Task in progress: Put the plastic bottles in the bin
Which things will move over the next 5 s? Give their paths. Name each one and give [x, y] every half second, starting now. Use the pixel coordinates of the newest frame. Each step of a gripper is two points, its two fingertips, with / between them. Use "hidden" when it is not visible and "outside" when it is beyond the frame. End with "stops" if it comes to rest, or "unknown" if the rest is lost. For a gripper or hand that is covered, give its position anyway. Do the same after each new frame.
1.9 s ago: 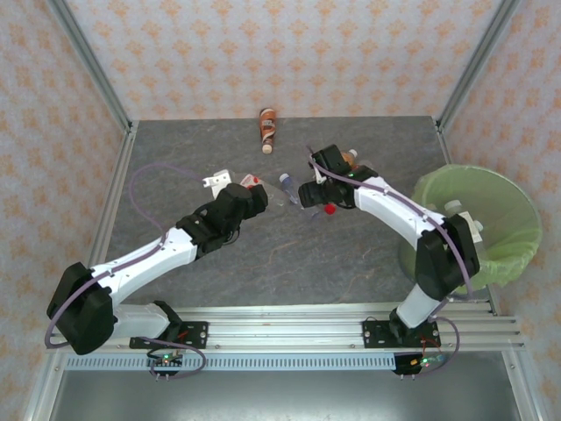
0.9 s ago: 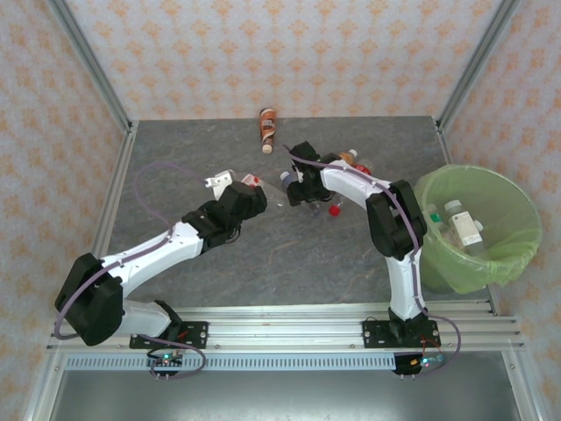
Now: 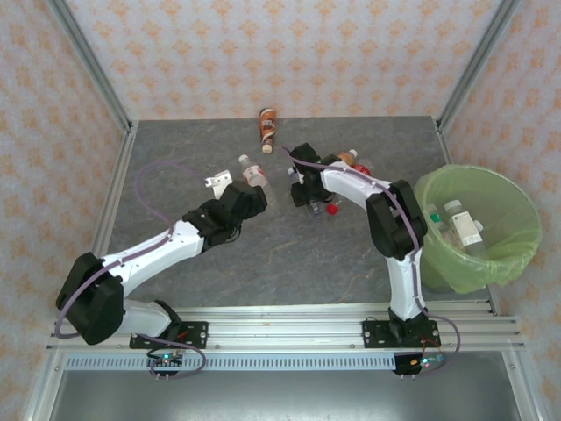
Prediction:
small clear bottle with blue label: [305, 193] [312, 184] [319, 171] [331, 159] [375, 147] [440, 151] [491, 175] hidden hidden hidden hidden
robot's left gripper: [226, 205]/[256, 193] [223, 205]/[252, 192] [224, 206]/[253, 193] [231, 208]/[259, 195] [237, 208]/[264, 195] [241, 207]/[269, 195] [242, 207]/[270, 195] [241, 207]/[269, 196] [245, 204]/[272, 192] [251, 201]/[278, 189] [255, 205]/[283, 196]
robot's right gripper: [300, 200]/[314, 196] [306, 191]/[319, 189] [308, 178]/[321, 176] [314, 167]/[326, 165] [359, 149]/[373, 149] [430, 150]/[447, 154] [476, 179]/[490, 189] [460, 177]/[492, 205] [457, 171]/[491, 198] [370, 160]/[406, 165] [337, 160]/[372, 159]

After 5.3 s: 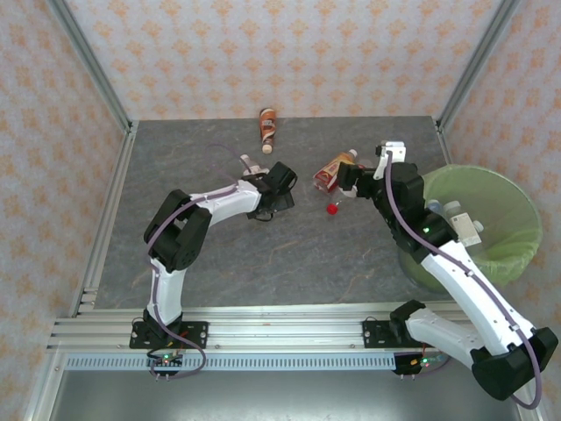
clear bottle with white cap and red-white label: [259, 181] [260, 180] [262, 179] [273, 178] [288, 176] [303, 174] [307, 178] [311, 182] [322, 185] [340, 185] [364, 183]
robot's left gripper: [256, 209]/[282, 201] [255, 206]/[278, 200] [258, 204]/[274, 202] [264, 204]/[280, 204] [273, 204]/[289, 207] [288, 205]/[302, 211] [295, 207]/[308, 215] [296, 208]/[308, 216] [292, 206]/[315, 222] [280, 188]/[306, 202] [245, 181]/[277, 181]
robot's right gripper: [347, 162]/[382, 163] [348, 164]/[383, 165] [343, 167]/[378, 167] [335, 166]/[368, 168] [329, 158]/[357, 168] [327, 144]/[348, 158] [316, 142]/[331, 151] [317, 145]/[323, 150] [323, 143]/[329, 147] [346, 144]/[353, 147] [389, 139]/[398, 141]

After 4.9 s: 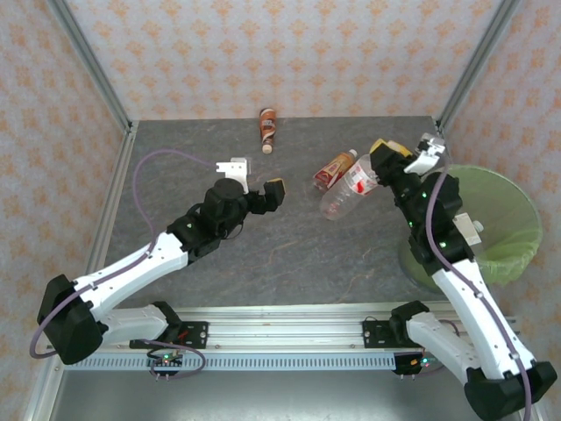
clear bottle with white cap and red-white label: [353, 186] [406, 171] [469, 171] hidden hidden [481, 214] [484, 215] [486, 216] [486, 217] stops
robot's left gripper: [247, 180]/[278, 181] [238, 184]/[270, 180] [236, 186]/[268, 182] [237, 187]/[269, 182] [237, 187]/[269, 183] [238, 188]/[270, 184] [241, 191]/[273, 187] [244, 185]/[276, 182] [253, 181]/[284, 178] stops
robot's right gripper: [379, 141]/[388, 143] [443, 134]/[454, 138] [512, 135]/[528, 143] [518, 144]/[532, 153] [503, 165]/[516, 174] [482, 176]/[510, 194] [500, 185]/[531, 204] [475, 178]/[515, 199] [452, 206]/[487, 225] [414, 178]/[447, 194] [362, 164]/[390, 172]

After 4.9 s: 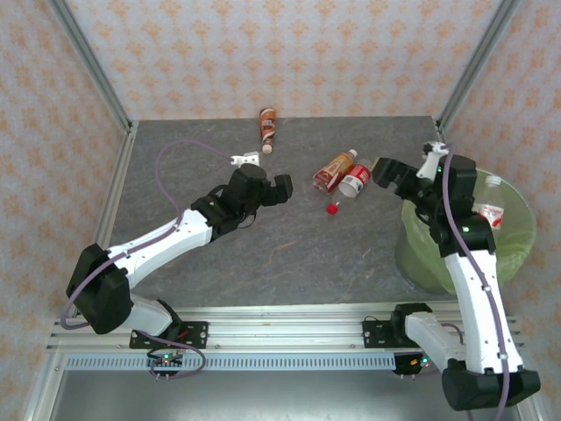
clear bottle with red cap and red label: [352, 186] [352, 186] [352, 186] [353, 187] [357, 187] [364, 183] [368, 178] [370, 166] [367, 150] [389, 128] [458, 131]
robot's left gripper: [254, 184]/[285, 180] [248, 188]/[278, 182] [239, 191]/[270, 184] [233, 193]/[264, 185] [232, 193]/[263, 185] [231, 197]/[261, 190] [229, 197]/[260, 189] [229, 199]/[260, 191] [230, 200]/[261, 191] [234, 200]/[264, 192] [238, 199]/[268, 192]
robot's right gripper: [379, 163]/[408, 174] [332, 164]/[364, 171] [337, 164]/[365, 178] [348, 172]/[369, 187] [344, 184]/[362, 196] [346, 190]/[362, 201] [353, 191]/[365, 199] [353, 182]/[366, 188] [345, 165]/[358, 168] [352, 153]/[366, 153] [422, 145]/[441, 150]

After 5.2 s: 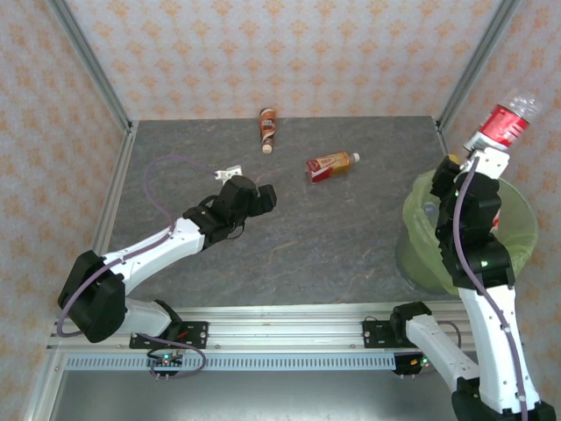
clear bottle with white cap and red-white label: [482, 221] [481, 222] [480, 223] hidden hidden hidden hidden hidden hidden [464, 224] hidden
clear bottle with red cap and red label: [494, 140] [486, 165] [463, 179] [451, 192] [451, 192] [451, 192] [451, 195] [447, 212] [436, 212] [430, 208] [428, 207]
robot's left gripper: [238, 199]/[268, 191] [238, 199]/[268, 191] [243, 199]/[273, 191] [244, 199]/[274, 191] [244, 199]/[274, 191] [245, 200]/[274, 192] [250, 198]/[279, 192] [252, 198]/[282, 192] [255, 198]/[284, 192] [258, 199]/[287, 193] [262, 194]/[291, 189]
robot's right gripper: [455, 158]/[474, 166] [440, 186]/[467, 198] [443, 182]/[482, 202] [446, 172]/[483, 193] [422, 184]/[456, 203] [464, 157]/[497, 183] [463, 160]/[487, 176] [460, 175]/[479, 185] [442, 182]/[459, 190] [442, 166]/[474, 184] [435, 158]/[460, 175]

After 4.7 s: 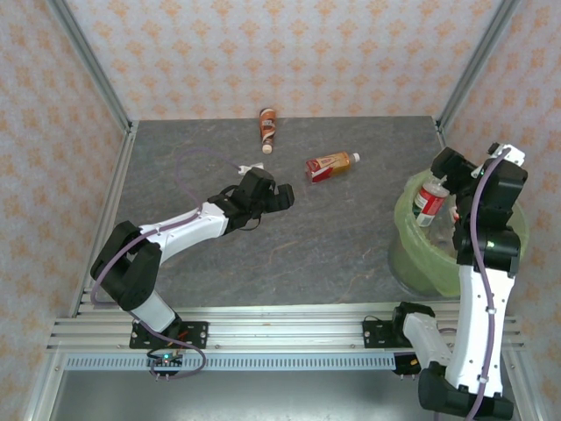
tea bottle with gold and red label: [331, 166] [331, 166] [331, 166] [333, 164] [334, 168] [326, 168] [331, 163] [344, 171] [350, 177] [352, 178] [440, 179]
robot's left gripper: [258, 199]/[287, 193] [271, 186]/[300, 183] [299, 165]/[325, 174] [306, 168]/[327, 181] [314, 173]/[327, 182] [300, 182]/[315, 189] [307, 175]/[322, 185] [324, 185]/[337, 198] [329, 188]/[342, 201] [331, 189]/[343, 202] [315, 184]/[334, 207]
robot's right gripper: [450, 153]/[482, 173] [427, 162]/[452, 176] [419, 176]/[445, 190] [425, 163]/[452, 180] [414, 159]/[441, 178] [404, 154]/[425, 172] [389, 155]/[408, 173] [359, 150]/[378, 167] [376, 143]/[384, 151] [380, 145]/[386, 150] [476, 146]/[486, 153]

